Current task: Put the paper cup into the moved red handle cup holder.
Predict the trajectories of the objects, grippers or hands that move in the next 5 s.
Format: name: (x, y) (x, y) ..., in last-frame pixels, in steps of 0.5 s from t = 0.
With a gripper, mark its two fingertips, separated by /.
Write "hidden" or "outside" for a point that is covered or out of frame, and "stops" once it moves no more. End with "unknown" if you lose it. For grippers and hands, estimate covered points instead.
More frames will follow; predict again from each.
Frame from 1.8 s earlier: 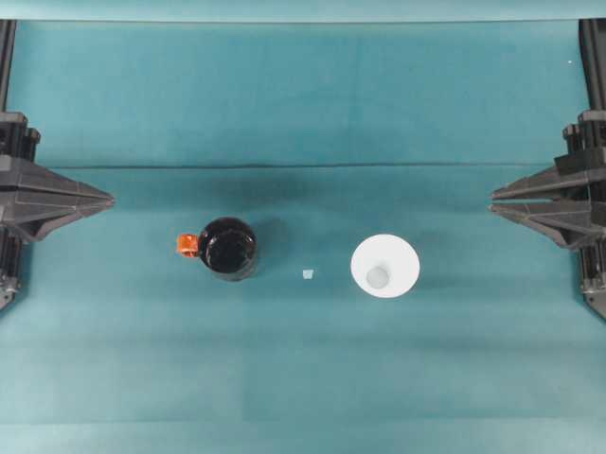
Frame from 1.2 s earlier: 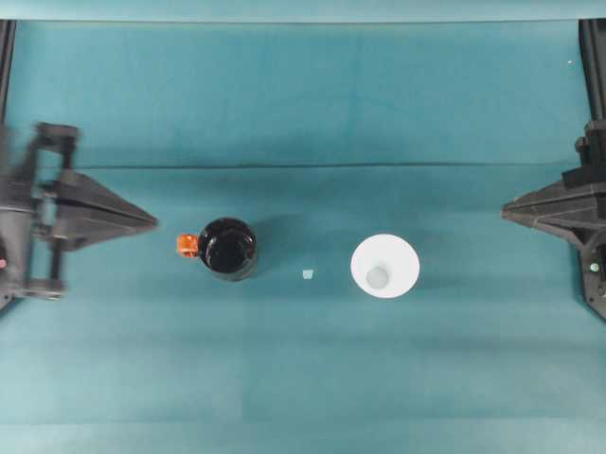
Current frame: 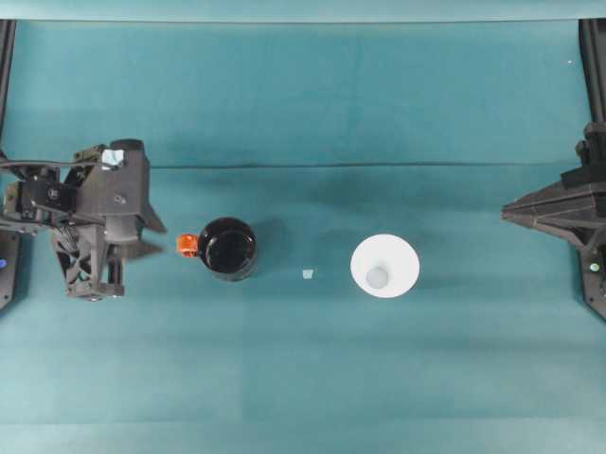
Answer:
black cup holder with red handle: (225, 249) (225, 249) (225, 249) (225, 249) (248, 259) (296, 264) (310, 266) stops
robot's left gripper: (170, 228)/(169, 255) (180, 208)/(179, 266) (198, 217)/(195, 271) (199, 225)/(198, 262) (206, 250)/(204, 266) (273, 250)/(272, 268) (280, 259)/(279, 276) (278, 256)/(277, 273) (280, 234)/(278, 290) (261, 215)/(259, 276) (198, 219)/(196, 282)

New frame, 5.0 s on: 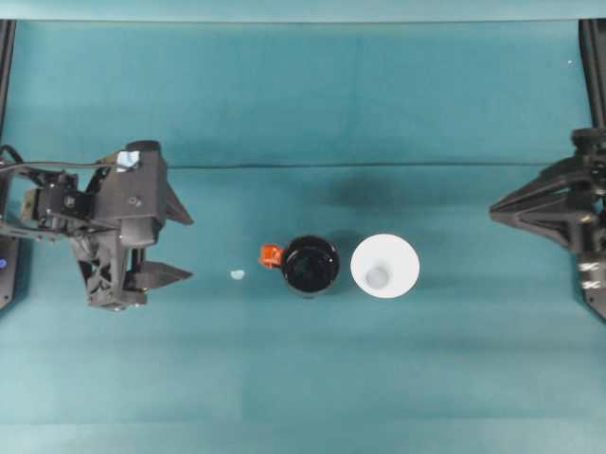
white paper cup: (384, 266) (384, 266) (384, 266) (387, 270) (389, 273) (352, 255) (315, 245) (308, 255) (308, 261) stops
robot's right gripper: (497, 214)/(497, 209) (433, 264)/(449, 203) (394, 272)/(418, 217) (386, 253)/(400, 227) (392, 252)/(392, 252) (383, 224)/(383, 224) (314, 220)/(314, 220) (316, 230)/(316, 230) (313, 236)/(313, 235) (297, 269)/(318, 225) (291, 273)/(315, 213)

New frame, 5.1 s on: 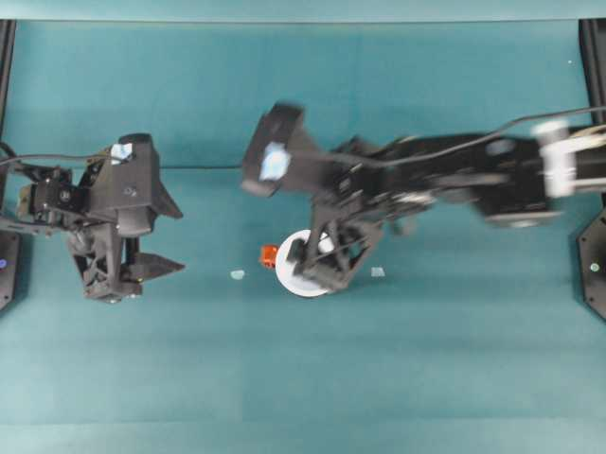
robot's left gripper: (185, 213)/(186, 274) (171, 216)/(170, 277) (157, 213)/(154, 277) (148, 212)/(145, 277) stops
robot's right gripper: (291, 261)/(316, 197) (329, 285)/(340, 211) (365, 290)/(371, 214) (388, 290)/(389, 212) (398, 291)/(399, 216) stops

